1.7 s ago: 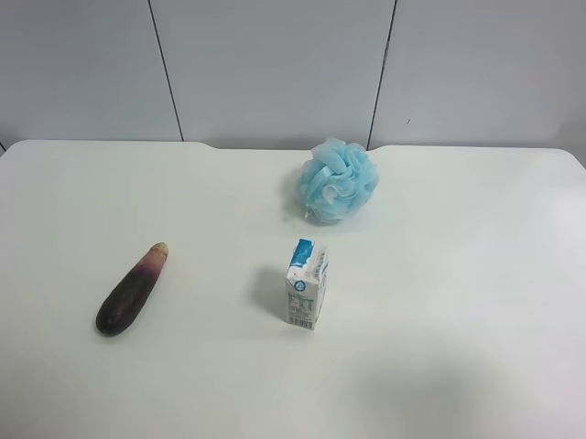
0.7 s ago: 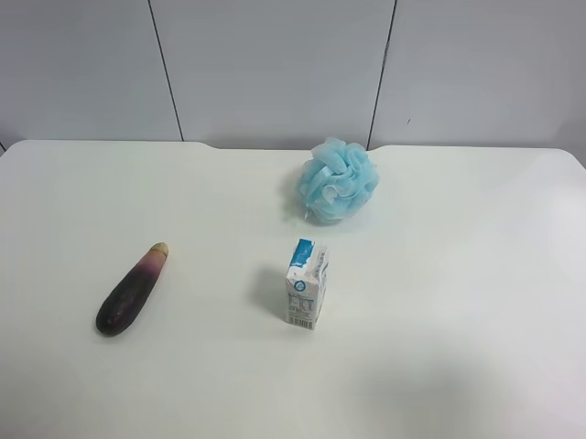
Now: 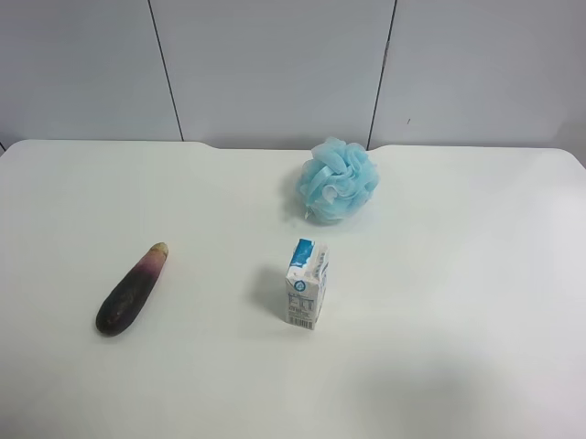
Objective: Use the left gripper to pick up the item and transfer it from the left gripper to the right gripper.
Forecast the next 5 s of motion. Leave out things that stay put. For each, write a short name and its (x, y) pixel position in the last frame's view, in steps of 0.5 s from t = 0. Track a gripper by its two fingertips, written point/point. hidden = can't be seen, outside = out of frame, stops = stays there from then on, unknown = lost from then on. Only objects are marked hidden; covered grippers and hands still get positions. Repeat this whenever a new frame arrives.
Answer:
purple eggplant: (131, 291) (131, 291) (131, 291) (131, 291) (131, 291) (131, 291) (128, 283) (133, 261) (168, 213) (220, 195) (263, 206)
left gripper: outside outside (112, 302)/(29, 288) (130, 317)/(58, 300) (151, 324)/(84, 310) (146, 329)/(95, 315) (137, 317)/(94, 304) (136, 295)/(98, 279) (163, 255)/(129, 231) (209, 243)/(179, 213) (244, 260)/(217, 223)

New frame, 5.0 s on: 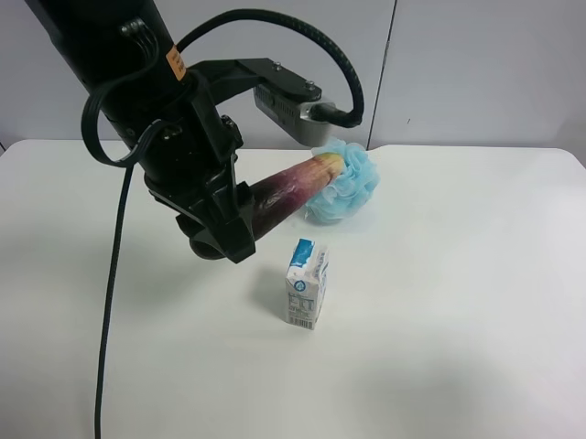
purple eggplant: (263, 206) (270, 211) (277, 216) (283, 221) (291, 223) (312, 219) (326, 213) stops
left gripper: (244, 260)/(217, 223) (241, 262)/(219, 220) (237, 264)/(221, 217) (236, 265)/(226, 216) (238, 266)/(233, 213) (261, 267)/(256, 210) (279, 265)/(273, 205) (284, 265)/(278, 204) (279, 267)/(275, 202) (267, 268)/(265, 192) (235, 267)/(235, 178)
right gripper: outside outside (457, 219)/(490, 141) (398, 233)/(423, 145) (344, 243)/(364, 150) (334, 244)/(354, 151) (337, 245)/(353, 161) (346, 235)/(353, 176) (353, 228)/(356, 183) stops

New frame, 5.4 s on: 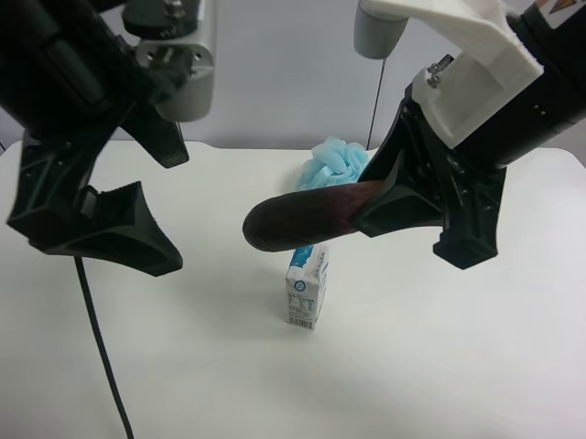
purple eggplant: (330, 211) (330, 211) (330, 211) (329, 209) (328, 203) (329, 202) (385, 172) (428, 160) (425, 201) (422, 239) (423, 254)
left gripper: (179, 266)/(185, 161) (86, 278)/(78, 163) outside outside outside outside outside outside outside outside outside
right gripper: (355, 227)/(358, 182) (355, 227)/(358, 182) (355, 227)/(358, 182) (352, 224)/(358, 180) (349, 219)/(359, 177) (348, 218)/(361, 177) (393, 188)/(398, 154) (428, 175)/(428, 148) (420, 215)/(424, 191) (413, 252)/(422, 230) (417, 265)/(430, 243)

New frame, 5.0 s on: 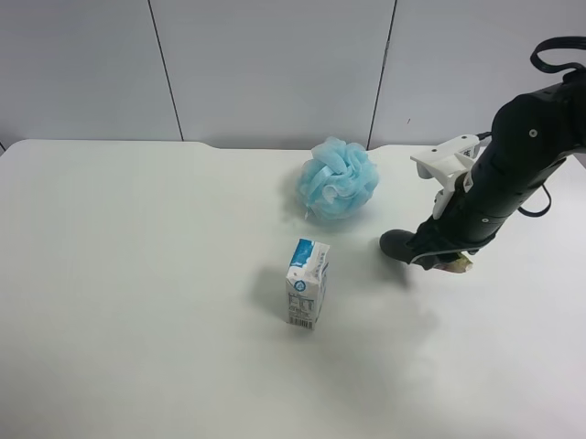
purple eggplant: (423, 252) (425, 282) (431, 284) stops
right gripper: (417, 264)/(428, 241) (423, 277)/(453, 261) (431, 279)/(486, 252) (450, 256)/(523, 224) (478, 226)/(567, 196) outside outside outside outside outside outside

